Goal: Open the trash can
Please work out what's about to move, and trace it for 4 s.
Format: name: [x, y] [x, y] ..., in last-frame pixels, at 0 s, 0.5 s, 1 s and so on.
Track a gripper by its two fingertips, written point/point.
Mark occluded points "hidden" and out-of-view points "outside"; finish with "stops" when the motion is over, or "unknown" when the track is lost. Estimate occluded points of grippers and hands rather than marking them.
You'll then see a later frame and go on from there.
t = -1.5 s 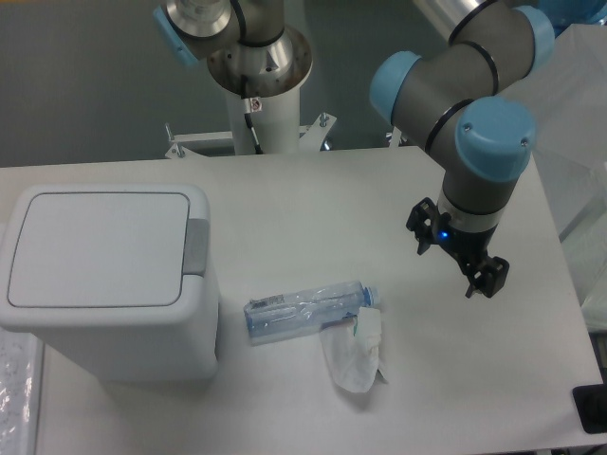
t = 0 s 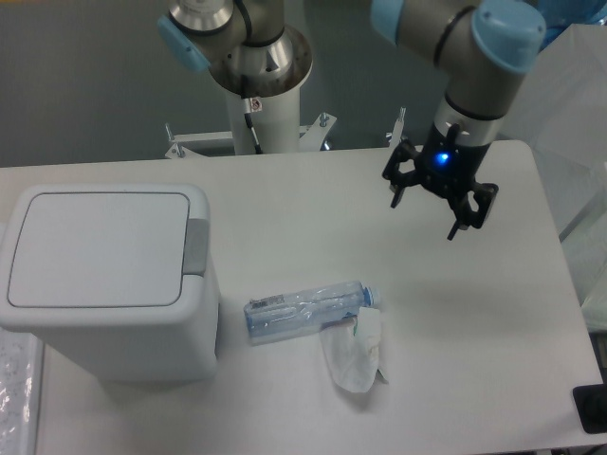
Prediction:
white trash can lid: [99, 249] [99, 249] [99, 249] [99, 249] [99, 249] [83, 242] [27, 215] [13, 220] [13, 220]
gripper: [448, 242]/[397, 212] [420, 270]/[353, 251] [336, 295]/[264, 276] [271, 282]/[201, 261] [271, 285]/[202, 264] [270, 285]/[202, 265] [268, 286]/[201, 266] [330, 302]/[256, 287] [470, 312]/[403, 299]

